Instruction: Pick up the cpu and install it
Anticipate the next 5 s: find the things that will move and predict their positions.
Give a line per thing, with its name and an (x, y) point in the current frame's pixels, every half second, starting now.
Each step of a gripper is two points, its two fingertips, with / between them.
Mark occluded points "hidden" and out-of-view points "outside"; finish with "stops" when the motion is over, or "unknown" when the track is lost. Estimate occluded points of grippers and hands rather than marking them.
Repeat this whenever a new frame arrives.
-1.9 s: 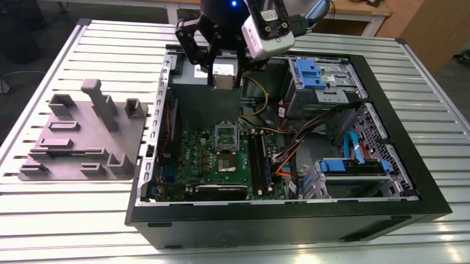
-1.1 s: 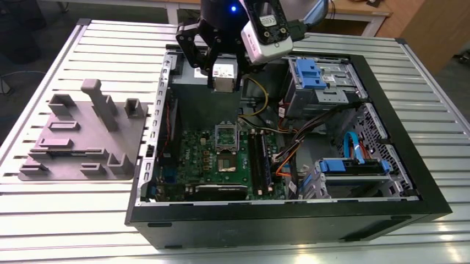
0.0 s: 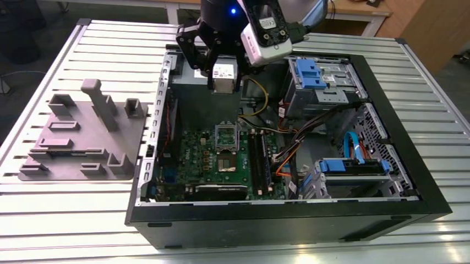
square silver CPU: (224, 86) (224, 86) (224, 87) (224, 90) (224, 91) (224, 91) (225, 93) (225, 96) (226, 98) stops
gripper: (236, 91)/(213, 89) (236, 91)/(213, 90) (236, 92)/(213, 90) (236, 96)/(213, 95) (236, 96)/(213, 95) (236, 96)/(213, 95) (237, 97)/(214, 95) (238, 103)/(216, 102) stops

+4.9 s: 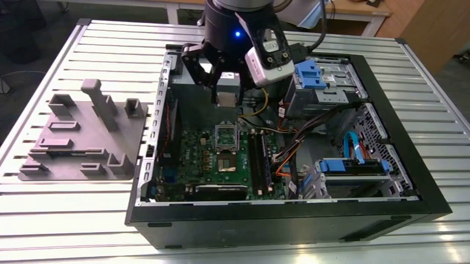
square silver CPU: (227, 100) (227, 100) (227, 103) (228, 105) (229, 108) (230, 110) (230, 111) (230, 112) (230, 112) stops
gripper: (239, 104)/(217, 103) (239, 105)/(217, 104) (239, 107)/(217, 106) (240, 109)/(218, 109) (240, 112)/(219, 111) (242, 115)/(220, 114) stops

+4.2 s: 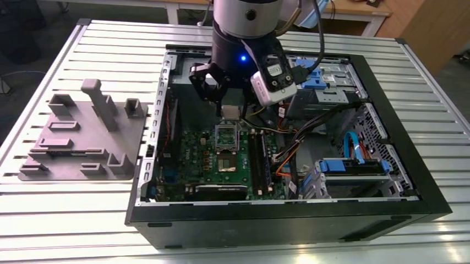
square silver CPU: (231, 112) (231, 114) (231, 116) (231, 118) (231, 120) (231, 124) (231, 128) (231, 131) (230, 133) stops
gripper: (243, 116)/(222, 116) (242, 118)/(222, 117) (243, 118)/(222, 118) (243, 121)/(223, 120) (243, 123)/(223, 123) (243, 129)/(223, 129) (243, 132)/(223, 132) (242, 135)/(223, 135) stops

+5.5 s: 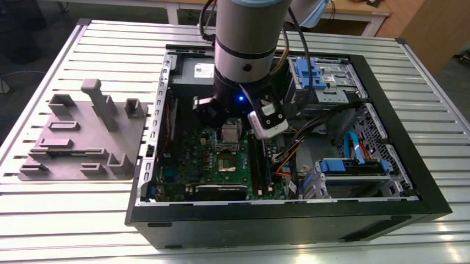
square silver CPU: (230, 135) (230, 139) (229, 143) (229, 147) (229, 150) (228, 152) (228, 155) (228, 158) stops
gripper: (242, 139)/(222, 139) (241, 142)/(222, 142) (241, 145)/(222, 145) (241, 149)/(222, 150) (241, 154)/(222, 154) (241, 156)/(222, 157) (240, 159)/(222, 159) (240, 161)/(222, 161) stops

